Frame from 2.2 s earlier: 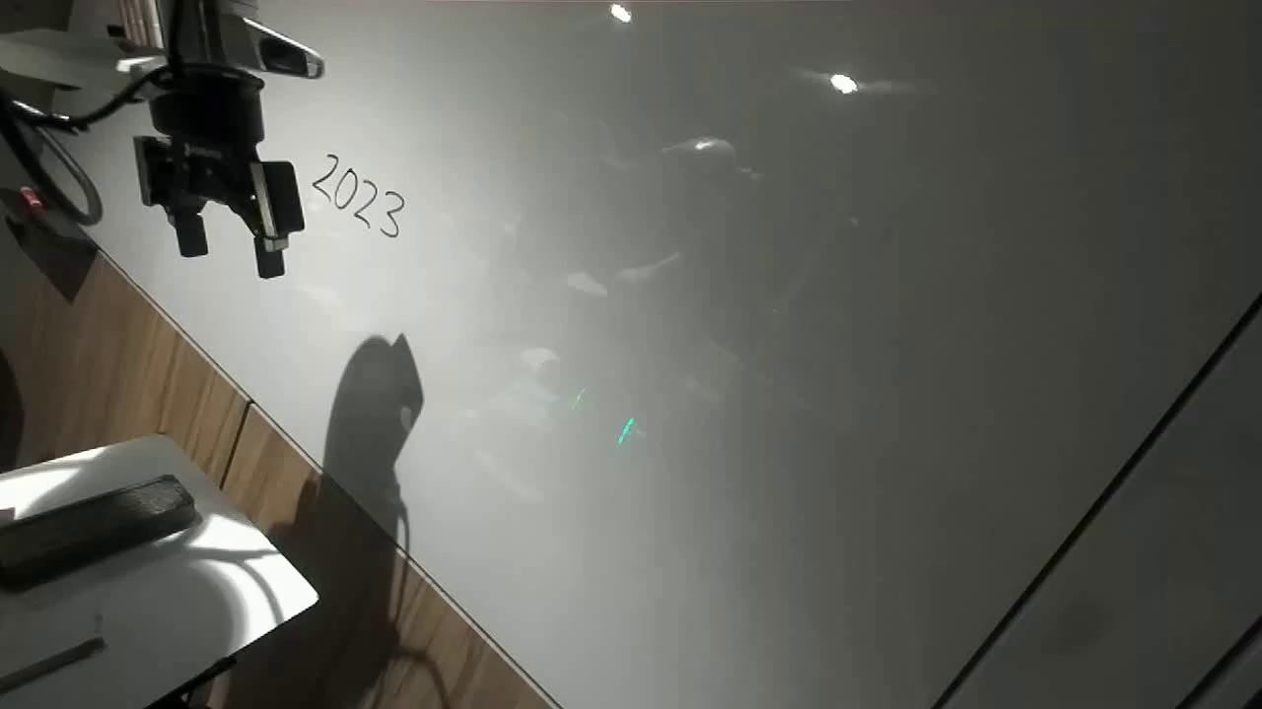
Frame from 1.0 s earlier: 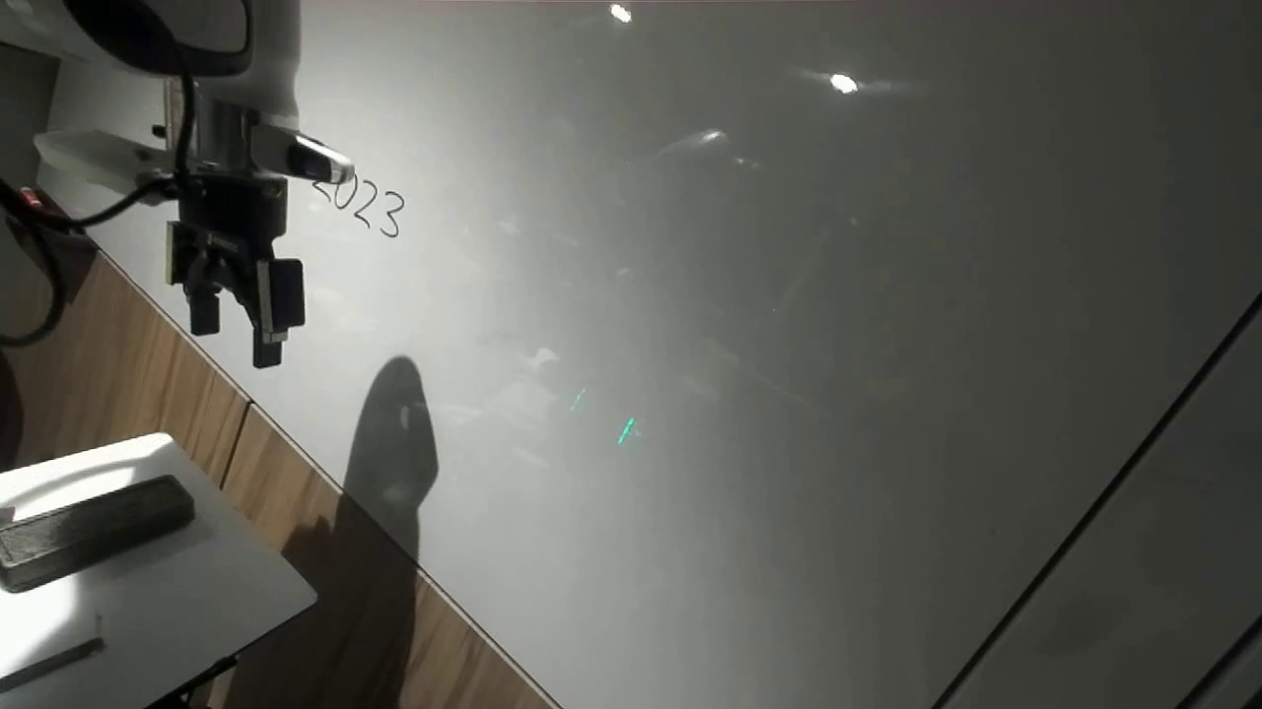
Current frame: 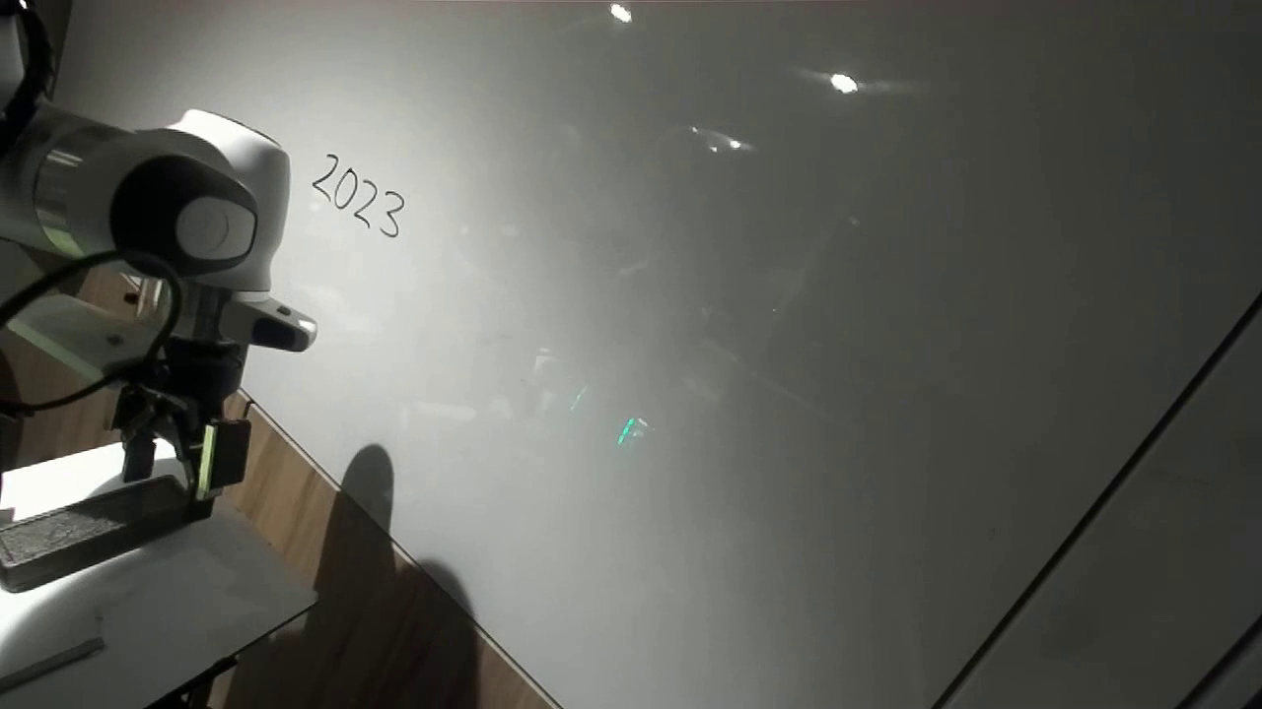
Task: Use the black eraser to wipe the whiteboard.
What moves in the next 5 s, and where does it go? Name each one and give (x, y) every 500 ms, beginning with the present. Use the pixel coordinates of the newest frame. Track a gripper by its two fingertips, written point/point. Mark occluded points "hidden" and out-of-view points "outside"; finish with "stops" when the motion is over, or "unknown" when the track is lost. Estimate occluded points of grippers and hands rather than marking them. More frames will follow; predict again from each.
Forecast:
black eraser: (91, 534) (81, 541) (95, 531) (100, 529) (101, 530) (101, 530) (101, 530) (138, 477) (189, 406) (269, 306) (339, 215)
gripper: (197, 518)/(140, 483) (179, 529)/(153, 512) (188, 508)/(171, 498) (206, 483)/(203, 482) (207, 493)/(186, 483) (185, 503)/(121, 473) (164, 530)/(85, 494) (126, 554)/(71, 528) (163, 479)/(113, 462) (281, 332)/(240, 316) (364, 215)/(329, 201)

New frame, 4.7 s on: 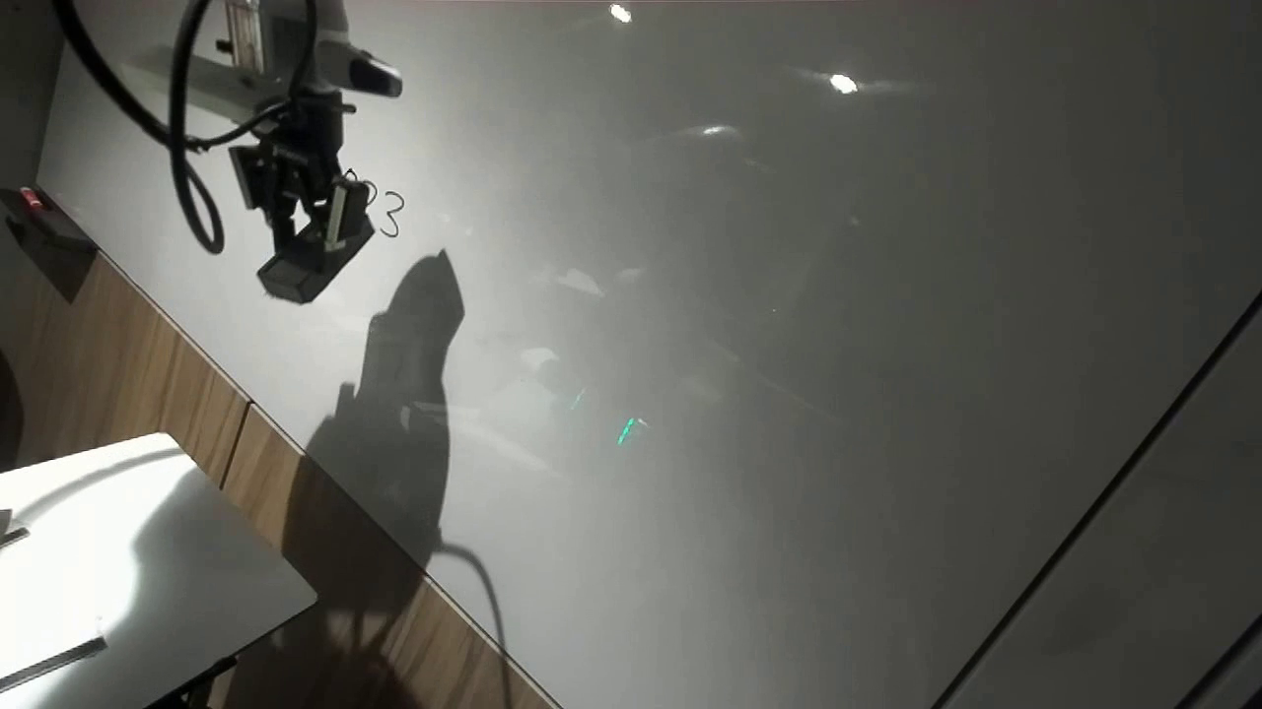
black eraser: (315, 254) (350, 198) (361, 189) (354, 221) (347, 253) (353, 262) (379, 231) (391, 190) (361, 162) (337, 149) (319, 141)
gripper: (328, 272)/(289, 257) (358, 214)/(324, 201) (369, 203)/(340, 193) (382, 236)/(357, 224) (353, 273)/(329, 261) (350, 284)/(326, 271) (386, 257)/(362, 246) (402, 204)/(377, 195) (374, 179)/(348, 169) (318, 162)/(290, 150) (310, 148)/(282, 137)

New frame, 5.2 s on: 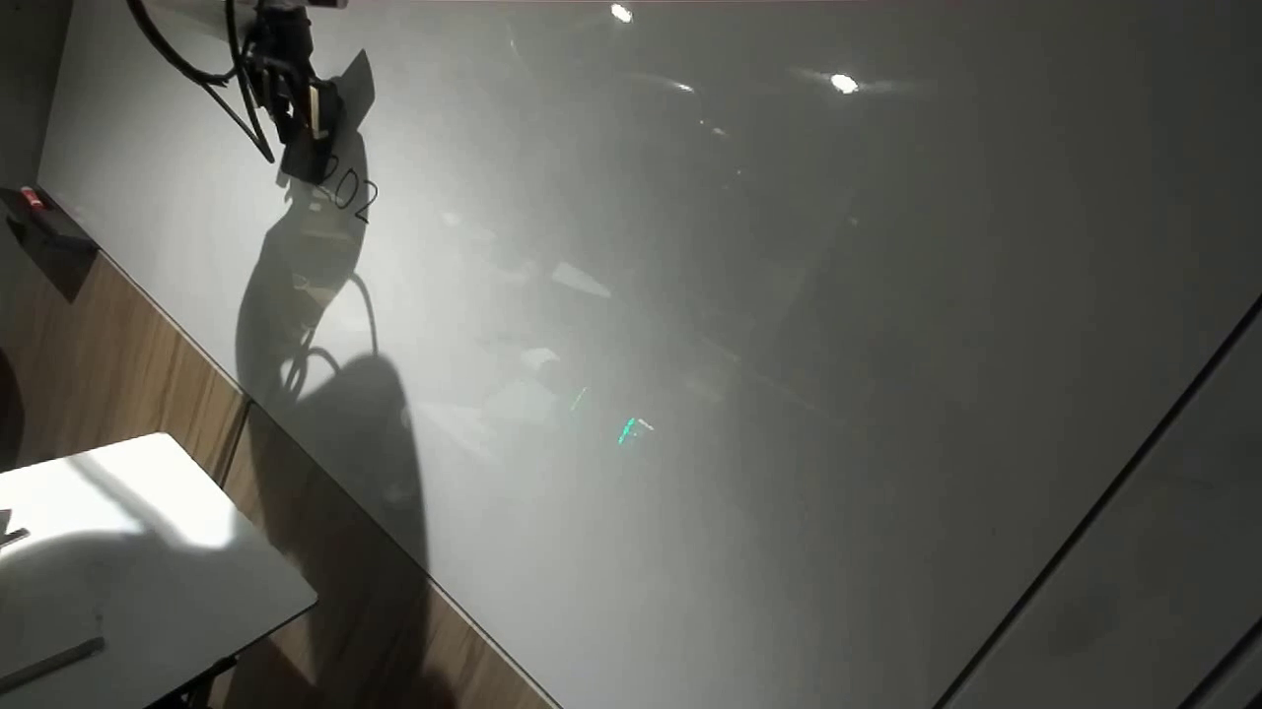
black eraser: (312, 138) (319, 161) (342, 193) (370, 222) (398, 252) (402, 293) (318, 345) (216, 439) (148, 510) (170, 524) (170, 522)
gripper: (321, 156)/(292, 145) (327, 179)/(299, 169) (353, 216)/(326, 207) (380, 247)/(354, 238) (407, 274)/(381, 266) (420, 319)/(391, 308) (325, 368)/(292, 356) (200, 480)/(164, 462) (169, 523)/(132, 503) (203, 518)/(143, 486) (266, 479)/(204, 444)

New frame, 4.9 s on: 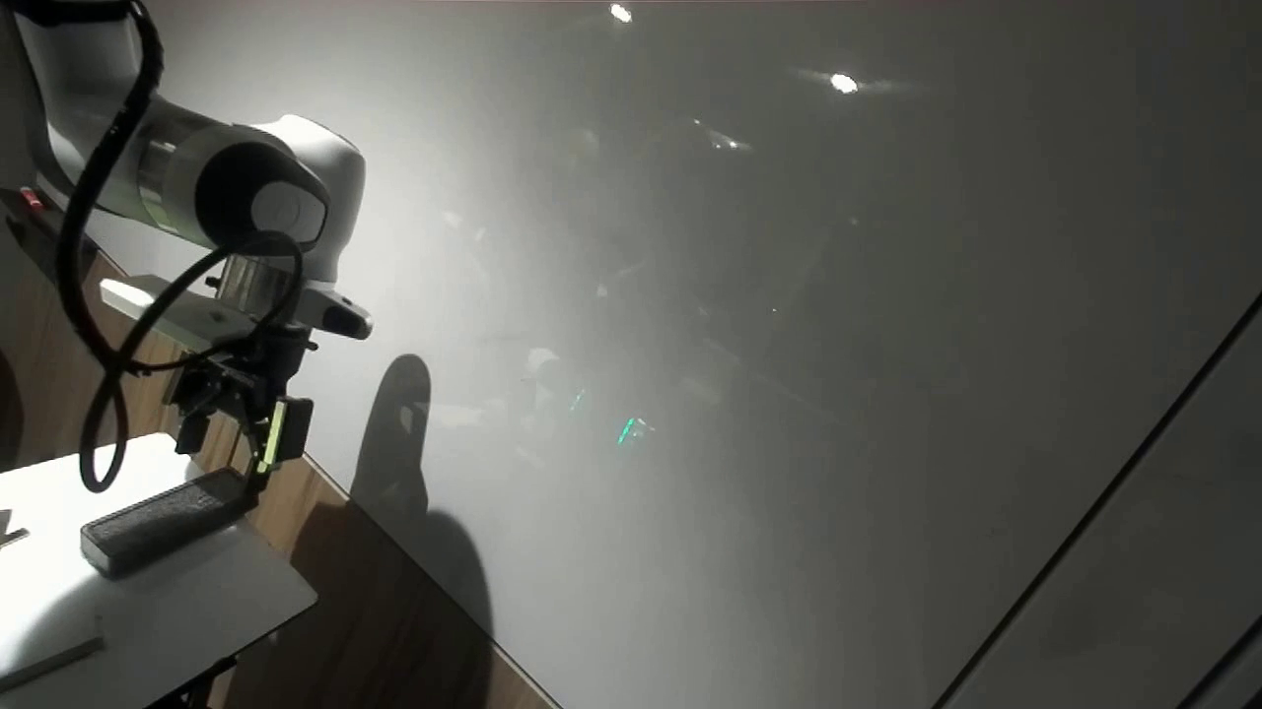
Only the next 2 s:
gripper: (254, 491)/(192, 456) (296, 391)/(230, 356) (269, 306)/(187, 278) stops

